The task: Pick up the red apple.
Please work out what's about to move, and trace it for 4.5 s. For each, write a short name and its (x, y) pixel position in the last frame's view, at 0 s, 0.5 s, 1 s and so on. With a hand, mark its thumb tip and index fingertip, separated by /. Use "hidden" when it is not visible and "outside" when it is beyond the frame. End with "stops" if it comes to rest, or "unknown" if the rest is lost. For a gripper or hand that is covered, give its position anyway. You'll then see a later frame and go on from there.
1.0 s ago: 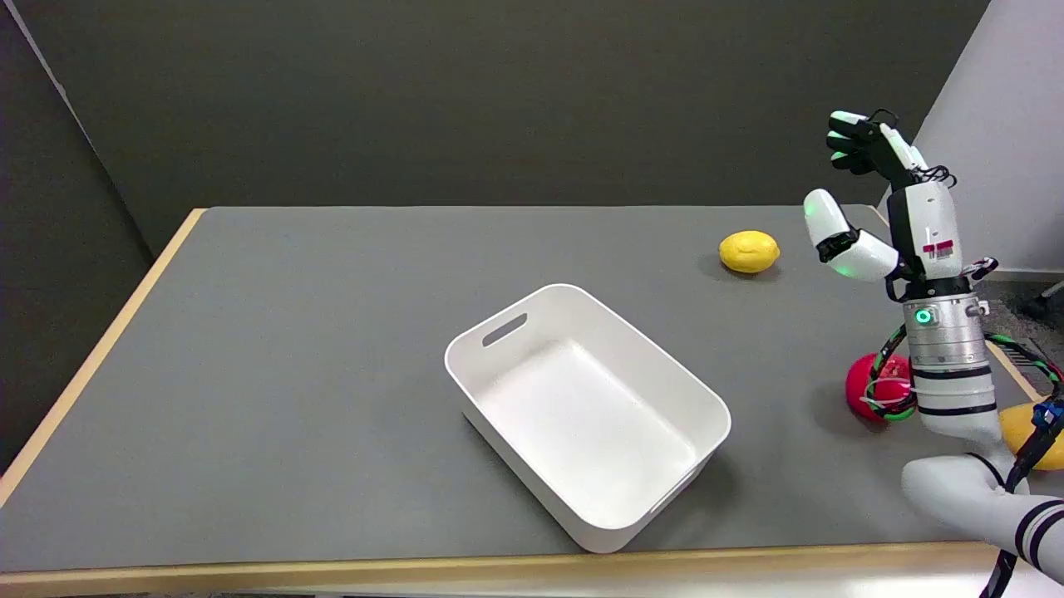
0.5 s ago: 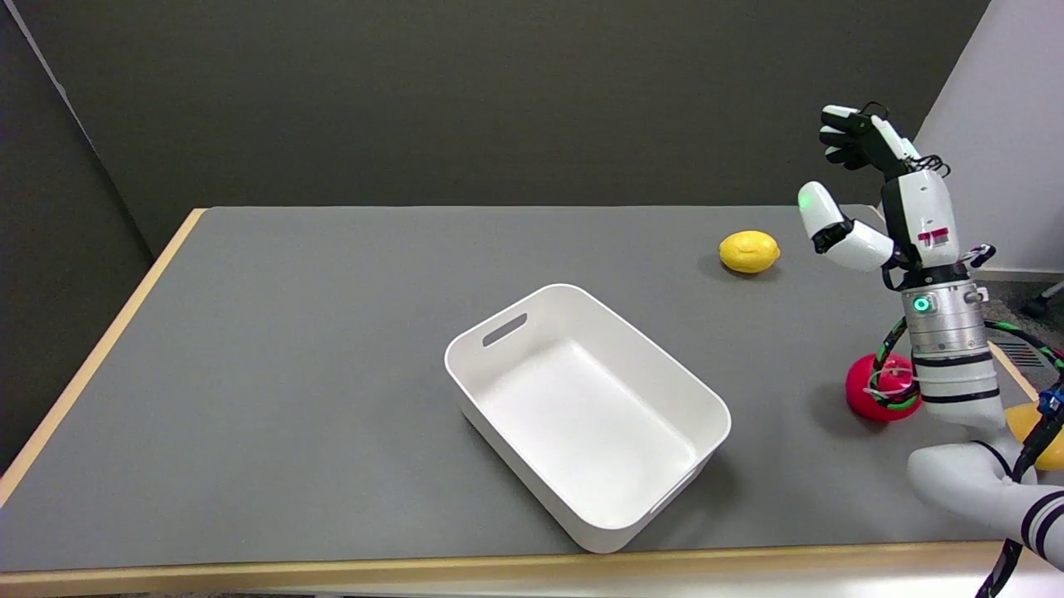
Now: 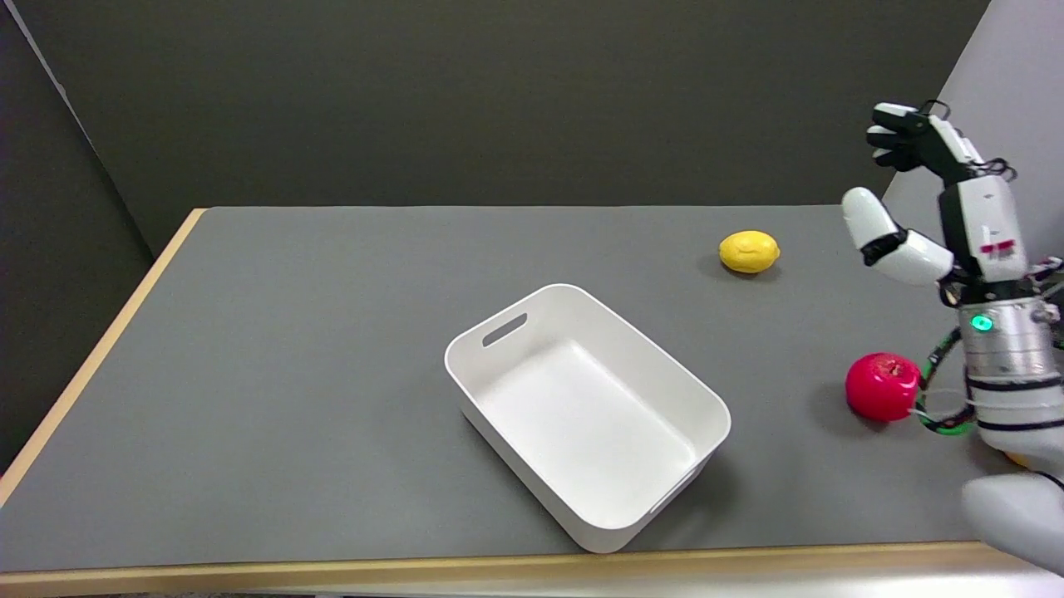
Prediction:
red apple: (885, 387) (885, 387) (885, 387) (885, 387) (885, 387) (885, 387) (885, 387) (882, 387) (877, 381) (867, 365)
five-fingered robot hand: (853, 194)/(876, 110) (883, 248)/(909, 156) (885, 292)/(913, 214) (887, 336)/(916, 271) (882, 364)/(913, 308) (867, 368)/(901, 314) (853, 372)/(889, 321) (842, 386)/(877, 333) (830, 392)/(868, 336) (814, 389)/(863, 326)

